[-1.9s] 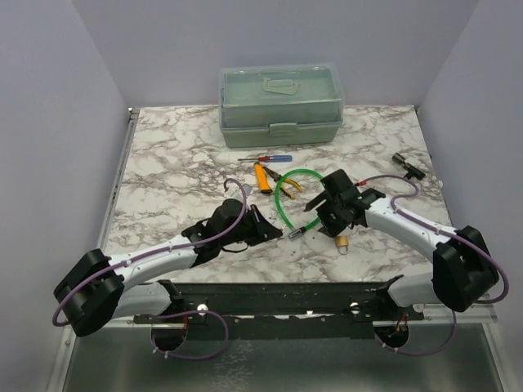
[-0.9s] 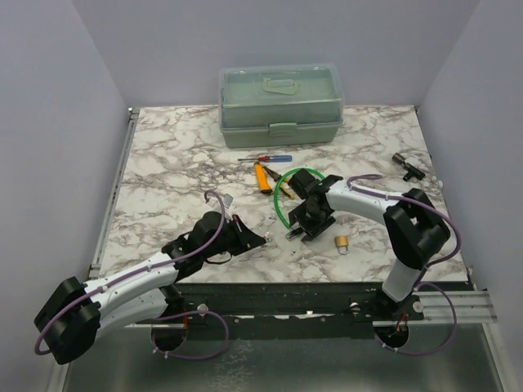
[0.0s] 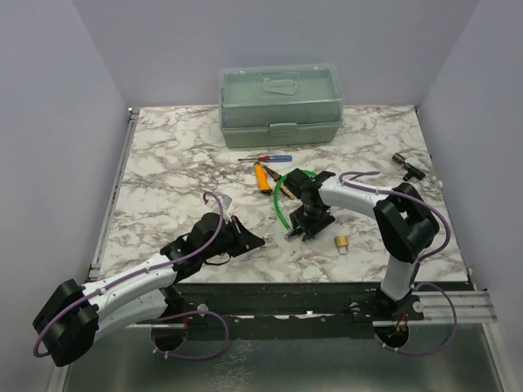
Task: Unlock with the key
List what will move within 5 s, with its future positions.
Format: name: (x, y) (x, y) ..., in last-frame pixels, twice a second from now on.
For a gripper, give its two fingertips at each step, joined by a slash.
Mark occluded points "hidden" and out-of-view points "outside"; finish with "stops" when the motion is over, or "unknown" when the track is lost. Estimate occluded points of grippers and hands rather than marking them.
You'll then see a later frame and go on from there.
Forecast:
small silver keys on a ring: (268, 238) (267, 241) (272, 246) (280, 248) (286, 248) stops
robot's left gripper: (263, 242)/(263, 242) (262, 247)/(262, 247) (271, 247)/(271, 247) (280, 252)/(280, 252) (284, 251)/(284, 251) (287, 249)/(287, 249) stops

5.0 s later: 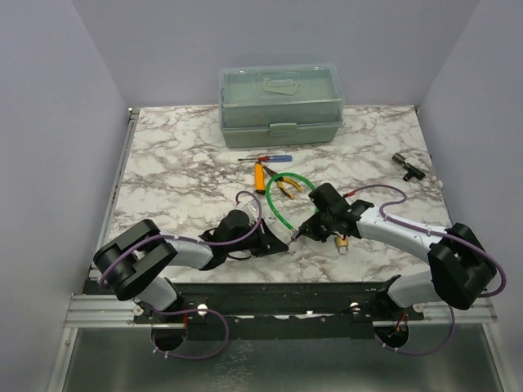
robot's left gripper: (287, 247)/(287, 247) (287, 248)/(287, 248) (289, 248)/(289, 248) (290, 247)/(290, 247) (292, 246)/(292, 246) (293, 245)/(293, 245) (293, 243)/(294, 243) (291, 244)/(295, 241) (286, 245)/(291, 242) (274, 240)/(285, 236) (275, 233)/(286, 232)

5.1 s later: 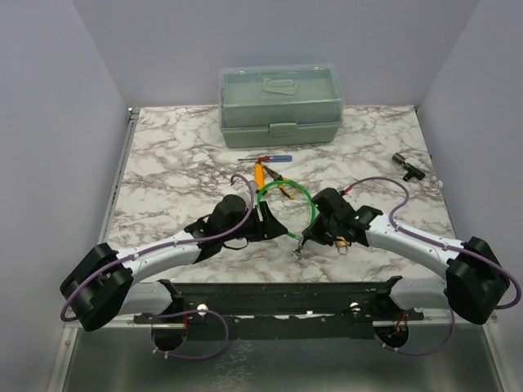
green cable lock: (286, 212) (283, 213) (283, 213) (292, 205) (279, 212) (277, 212) (275, 213) (273, 214) (274, 213) (278, 211) (286, 205)
robot's left gripper: (275, 232)/(287, 231) (272, 233)/(283, 230) (277, 230)/(283, 226) (285, 220)/(285, 220) (278, 223)/(278, 222) (277, 221)/(277, 221) (274, 222)/(274, 221) (271, 224)/(271, 224) (273, 224)/(273, 223) (270, 237)/(273, 225) (280, 241)/(286, 236)
robot's right gripper: (306, 233)/(309, 236) (306, 230)/(309, 232) (305, 231)/(308, 233) (301, 230)/(309, 236) (302, 231)/(313, 246) (300, 230)/(305, 246) (295, 225)/(297, 237) (291, 225)/(293, 233) (291, 230)/(292, 234) (295, 229)/(296, 231) (299, 221)/(301, 224)

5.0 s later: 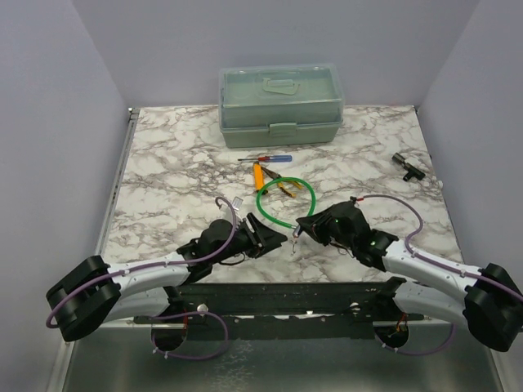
green cable lock: (286, 205) (286, 205) (286, 205) (287, 205) (292, 205) (296, 203) (295, 199) (294, 195) (293, 201) (294, 206) (291, 206)
robot's left gripper: (280, 242)/(286, 236) (281, 241)/(286, 239) (287, 240)/(292, 238) (295, 238)/(297, 238) (298, 239)/(298, 239) (299, 236)/(299, 236) (298, 231)/(298, 231) (297, 226)/(297, 226) (293, 222)/(299, 228) (278, 223)/(297, 241) (261, 214)/(280, 239)
robot's right gripper: (299, 221)/(301, 224) (299, 221)/(301, 224) (299, 221)/(301, 224) (300, 221)/(301, 224) (303, 225)/(305, 228) (305, 222)/(307, 225) (304, 217)/(306, 219) (303, 212)/(305, 215) (304, 213)/(306, 216) (305, 221)/(308, 224) (306, 221)/(309, 223)

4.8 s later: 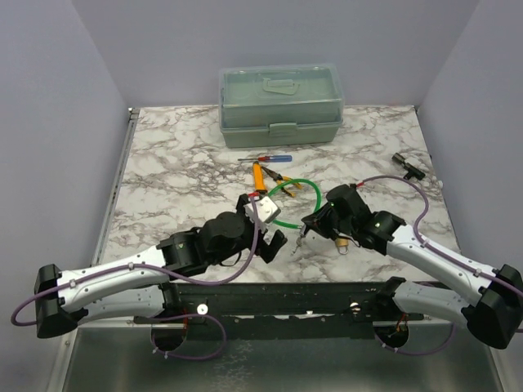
green cable lock: (292, 206) (291, 208) (289, 210) (291, 209) (292, 207) (291, 206) (289, 205) (286, 203) (284, 198) (284, 189) (293, 191)
small silver keys on a ring: (298, 244) (301, 245) (302, 247) (303, 246) (304, 245) (304, 245) (306, 248) (311, 244) (326, 224) (336, 205) (333, 203)
robot's left gripper: (265, 216)/(286, 240) (266, 220)/(276, 246) (282, 220)/(285, 241) (289, 226)/(289, 227) (289, 224)/(289, 225) (287, 223)/(287, 225) (281, 220)/(281, 221) (275, 214)/(276, 215) (255, 207)/(256, 208) (232, 201)/(237, 206) (225, 197)/(238, 207)
robot's right gripper: (306, 221)/(309, 224) (307, 222)/(310, 225) (306, 224)/(309, 227) (306, 223)/(309, 226) (308, 222)/(311, 224) (309, 220)/(312, 223) (310, 223)/(313, 225) (312, 223)/(315, 225) (325, 200)/(328, 202) (331, 187)/(334, 190) (333, 184)/(336, 187)

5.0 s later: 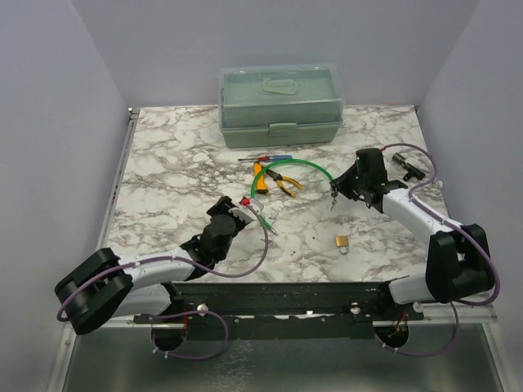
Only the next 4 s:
green cable lock: (293, 191) (293, 190) (291, 191) (288, 187) (281, 184) (278, 182) (274, 183) stops
small silver keys on a ring: (333, 203) (332, 203) (332, 207) (332, 208) (328, 207) (325, 212) (314, 219) (309, 222) (309, 222)
robot's left gripper: (224, 197)/(238, 207) (247, 191)/(269, 191) (247, 215)/(264, 213) (248, 209)/(249, 209) (224, 193)/(224, 193) (223, 194)/(225, 195) (214, 191)/(234, 195) (204, 163)/(235, 163) (187, 167)/(220, 171)
robot's right gripper: (333, 184)/(336, 187) (331, 184)/(333, 186) (331, 188)/(333, 191) (331, 189)/(334, 191) (328, 188)/(331, 190) (324, 194)/(328, 196) (320, 183)/(335, 193) (328, 144)/(350, 154) (342, 158)/(363, 163)

